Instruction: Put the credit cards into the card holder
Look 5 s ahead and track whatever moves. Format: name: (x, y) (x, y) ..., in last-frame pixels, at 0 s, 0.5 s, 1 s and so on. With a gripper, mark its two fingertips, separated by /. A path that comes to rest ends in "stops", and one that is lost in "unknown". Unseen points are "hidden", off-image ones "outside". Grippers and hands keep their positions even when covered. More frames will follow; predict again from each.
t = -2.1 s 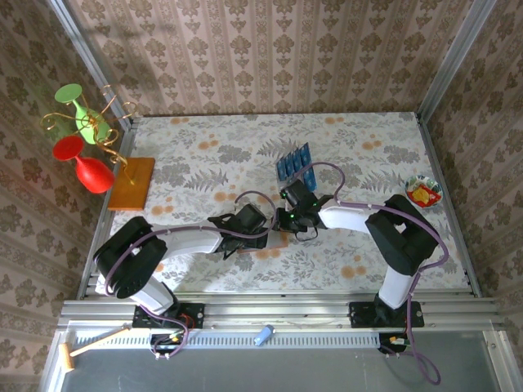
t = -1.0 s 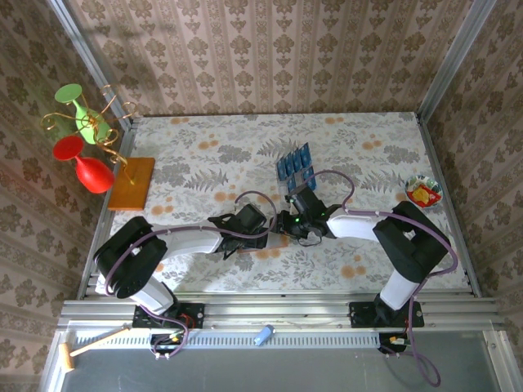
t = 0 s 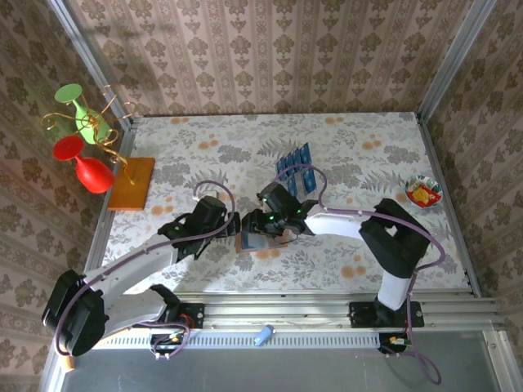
robot's right gripper: (243, 228)/(253, 231) (236, 238)/(246, 239) (265, 180)/(277, 182) (289, 187)/(298, 185) (290, 186)/(299, 183) (292, 187)/(299, 186) (290, 188)/(295, 187) (291, 183)/(294, 183) (289, 186)/(293, 186) (291, 185)/(292, 185) (291, 174)/(292, 174)

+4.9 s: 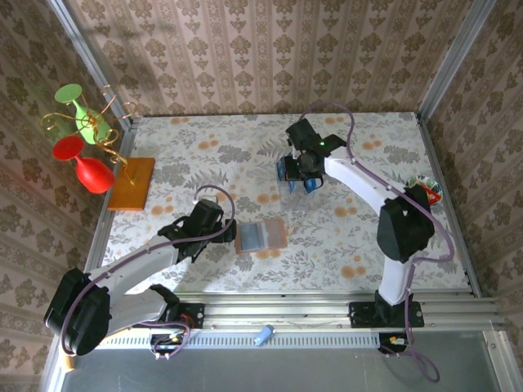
blue credit card: (292, 180) (275, 212) (267, 226) (270, 231) (270, 231) (270, 229) (265, 223) (263, 224) (261, 225) stops
robot's left gripper: (200, 224)/(229, 225) (209, 226)/(238, 229) (214, 230)/(242, 235) (219, 228)/(247, 234) (217, 229)/(244, 235) (213, 229)/(241, 235) stops
robot's right gripper: (292, 175)/(292, 175) (277, 212)/(278, 212) (270, 223)/(270, 223) (272, 227)/(272, 227) (273, 228)/(273, 228) (272, 225)/(273, 225) (267, 220)/(268, 220) (266, 220)/(266, 220) (264, 221)/(265, 221) (264, 223)/(264, 224) (262, 224)/(263, 225)

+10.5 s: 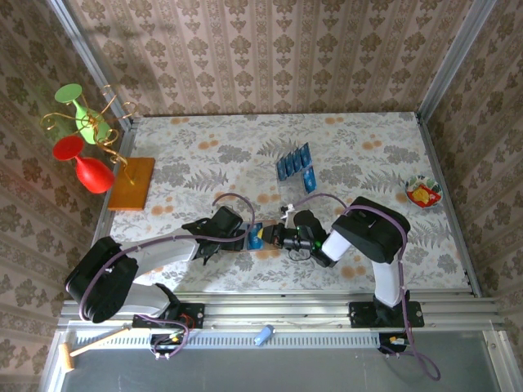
robot's left gripper: (208, 231)/(236, 236) (208, 231)/(236, 236) (208, 231)/(236, 236) (207, 232)/(235, 236) (197, 235)/(225, 235) (199, 238)/(227, 239) (201, 237)/(229, 237) stops
robot's right gripper: (259, 234)/(259, 234) (256, 233)/(258, 234) (250, 229)/(259, 233) (252, 228)/(264, 231) (257, 229)/(272, 231) (256, 232)/(272, 233) (252, 236)/(270, 236) (266, 228)/(272, 227) (274, 235)/(275, 235) (272, 237)/(273, 237) (267, 238)/(268, 238)

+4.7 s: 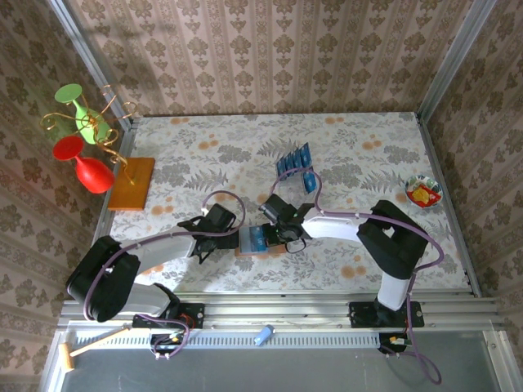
blue credit card: (258, 239) (256, 240) (255, 240) (253, 240) (251, 241) stops
robot's right gripper: (270, 238)/(270, 238) (266, 236)/(266, 236) (269, 236)/(270, 236) (266, 237)/(267, 237) (259, 238)/(260, 238) (258, 239)/(259, 239) (261, 240)/(262, 240) (259, 243)/(260, 243) (257, 244)/(258, 244) (255, 243)/(255, 243) (268, 225)/(279, 224)

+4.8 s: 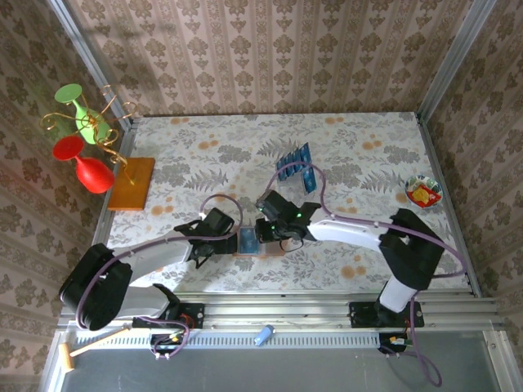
robot's left gripper: (201, 241)/(229, 241) (212, 226)/(240, 227) (224, 227)/(250, 228) (230, 229)/(255, 230) (226, 231)/(252, 232) (228, 229)/(253, 230) (239, 222)/(262, 222) (255, 225)/(278, 225) (259, 226)/(282, 226) (253, 221)/(276, 219) (249, 215)/(272, 213)
robot's right gripper: (259, 233)/(262, 232) (286, 232)/(301, 232) (291, 236)/(292, 236) (289, 237)/(290, 237) (288, 238)/(289, 238) (287, 238)/(287, 238) (285, 237)/(286, 237) (284, 237)/(286, 237) (289, 228)/(300, 230) (292, 228)/(294, 228) (273, 236)/(273, 236)

